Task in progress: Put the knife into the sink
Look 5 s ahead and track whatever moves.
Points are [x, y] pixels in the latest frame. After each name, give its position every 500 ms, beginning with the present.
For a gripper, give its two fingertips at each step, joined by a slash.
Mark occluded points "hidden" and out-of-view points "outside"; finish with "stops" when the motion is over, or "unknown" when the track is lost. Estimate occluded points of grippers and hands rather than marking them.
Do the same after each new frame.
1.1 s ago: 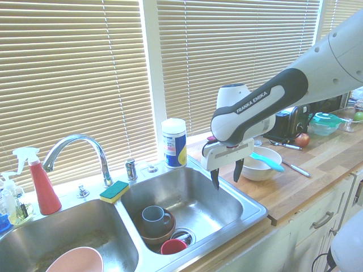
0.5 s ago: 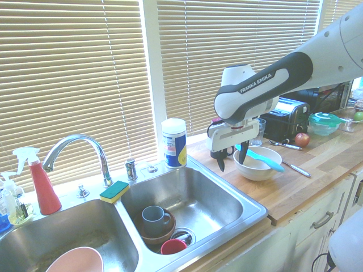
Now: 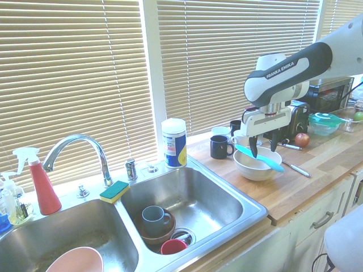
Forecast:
turquoise plastic knife: [260, 158] [260, 158] [260, 158] [259, 157] [257, 157] [256, 154] [255, 138] [226, 141] [212, 179] [198, 202] [192, 215]
robot gripper: [255, 158]/[273, 151] [259, 164]/[275, 158] [258, 166]/[272, 160] [259, 164]/[268, 160] [258, 163]/[264, 161] [257, 160]/[263, 158] [255, 144]/[261, 142] [227, 147]/[234, 145] [210, 184]/[217, 181] [196, 205]/[202, 202] [190, 217]/[196, 214]

